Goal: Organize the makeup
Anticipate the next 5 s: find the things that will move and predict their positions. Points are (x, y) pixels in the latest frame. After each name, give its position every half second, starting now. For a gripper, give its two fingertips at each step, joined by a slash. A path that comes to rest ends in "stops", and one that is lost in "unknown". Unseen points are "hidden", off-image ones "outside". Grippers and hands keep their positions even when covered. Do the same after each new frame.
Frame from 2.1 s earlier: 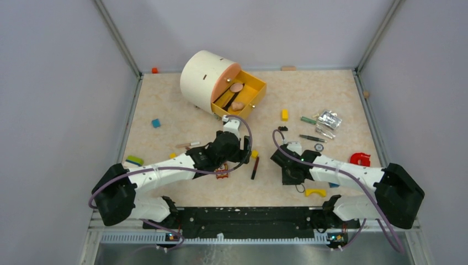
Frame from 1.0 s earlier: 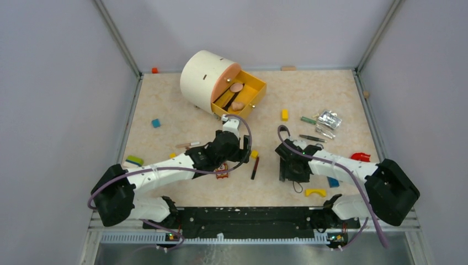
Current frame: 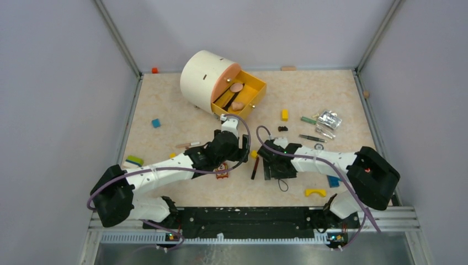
black wire loop tool: (278, 176) (277, 177) (276, 178) (276, 179) (275, 179) (281, 178) (288, 176) (283, 174) (272, 171) stops
robot's left gripper: (231, 147)/(249, 151) (231, 147)/(249, 151) (228, 144)/(247, 147) (227, 141)/(246, 144) stops
robot's right gripper: (271, 177)/(287, 176) (276, 181)/(291, 181) (278, 183)/(292, 183) (281, 186)/(289, 186) (283, 185)/(288, 185) (286, 183)/(291, 184) (287, 181)/(299, 182) (284, 181)/(290, 180) (266, 170)/(270, 169) (261, 170)/(275, 167) (269, 180)/(282, 179)

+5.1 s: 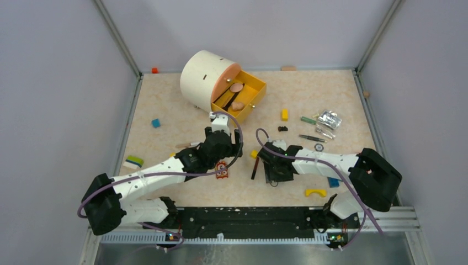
black wire loop tool: (271, 171) (272, 171) (272, 171) (271, 171) (273, 167) (277, 165) (280, 163) (281, 160) (279, 152) hidden hidden
robot's left gripper: (224, 141)/(242, 143) (224, 141)/(243, 143) (224, 141)/(243, 143) (224, 141)/(243, 143) (226, 142)/(245, 144) (226, 142)/(245, 145) (226, 142)/(245, 145) (226, 142)/(245, 145) (221, 137)/(240, 138) (206, 124)/(227, 124) (185, 121)/(209, 120)
robot's right gripper: (270, 181)/(282, 180) (272, 182)/(281, 181) (272, 183)/(280, 182) (272, 182)/(278, 181) (273, 176)/(278, 176) (278, 174)/(283, 174) (280, 171)/(286, 171) (282, 170)/(287, 169) (278, 159)/(284, 158) (273, 131)/(279, 131) (260, 110)/(266, 110)

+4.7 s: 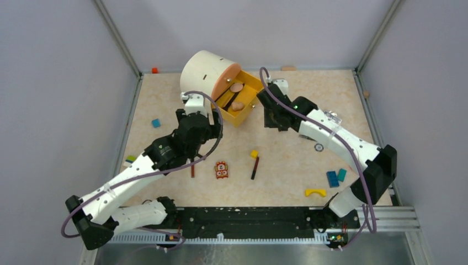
robot's left gripper: (197, 121)/(219, 121) (178, 121)/(203, 120) (171, 125)/(196, 124) (169, 125)/(194, 123) (168, 124)/(193, 122) (172, 123)/(196, 121) (183, 123)/(206, 123) (191, 98)/(213, 95) (185, 62)/(207, 58) (177, 59)/(196, 55) (179, 56)/(198, 52)
robot's right gripper: (269, 121)/(275, 121) (253, 98)/(260, 98) (241, 90)/(247, 90) (237, 92)/(244, 92) (236, 92)/(245, 92) (253, 101)/(264, 101) (277, 122)/(288, 122) (285, 128)/(295, 128) (288, 135)/(299, 135) (284, 134)/(294, 135) (294, 128)/(304, 130)

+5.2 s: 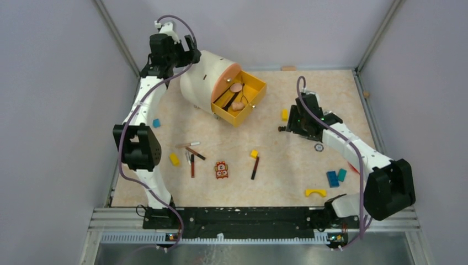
yellow drawer: (239, 98) (239, 98) (239, 98) (239, 98) (235, 97) (228, 94) stops
robot's left gripper: (181, 57)/(199, 53) (184, 61)/(201, 58) (184, 60)/(201, 57) (186, 59)/(202, 56) (189, 59)/(204, 57) (190, 59)/(205, 57) (190, 59)/(205, 57) (188, 61)/(204, 59) stops
robot's right gripper: (288, 127)/(297, 129) (282, 126)/(290, 128) (280, 123)/(288, 124) (270, 120)/(276, 121) (248, 99)/(253, 100) (233, 90)/(238, 91) (233, 94)/(239, 95) (244, 101)/(250, 104) (234, 103)/(238, 108) (232, 103)/(234, 108) (230, 104)/(232, 110)

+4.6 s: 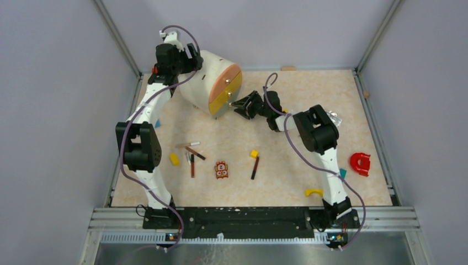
grey-green drawer: (226, 104) (226, 104) (226, 104) (230, 105) (235, 106) (238, 108) (241, 110) stops
robot's left gripper: (187, 63)/(203, 60) (187, 63)/(203, 60) (187, 63)/(203, 60) (190, 63)/(205, 60) (190, 63)/(205, 60) (191, 63)/(206, 61) (191, 63)/(206, 61) (190, 64)/(207, 61) (189, 65)/(206, 62) (172, 66)/(192, 61) (165, 107)/(185, 100)
robot's right gripper: (231, 104)/(234, 110) (230, 103)/(232, 108) (229, 104)/(229, 106) (235, 107)/(235, 109) (244, 112)/(245, 114) (251, 117)/(252, 119) (255, 120)/(256, 122) (256, 120)/(259, 123) (266, 116)/(272, 120) (277, 115)/(284, 118) (280, 118)/(287, 120)

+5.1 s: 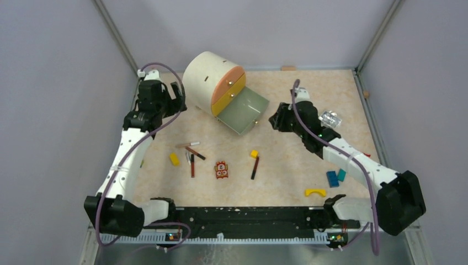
beige makeup tube with white cap: (188, 144) (188, 144) (188, 144) (188, 144) (188, 144) (188, 144) (188, 144) (188, 143) (188, 143) (191, 140) (209, 131)
robot's left gripper: (162, 109)/(183, 102) (155, 127)/(176, 119) (140, 131)/(161, 120) (122, 138)/(142, 121) (117, 140)/(136, 122) stops
robot's right gripper: (270, 118)/(277, 119) (203, 134)/(208, 127) (192, 150)/(194, 142) (193, 153)/(193, 146) (193, 150)/(193, 144) (191, 151)/(191, 145) (191, 143)/(191, 136) (192, 146)/(193, 140) (192, 144)/(192, 143) (192, 141)/(192, 140) (208, 128)/(209, 127)

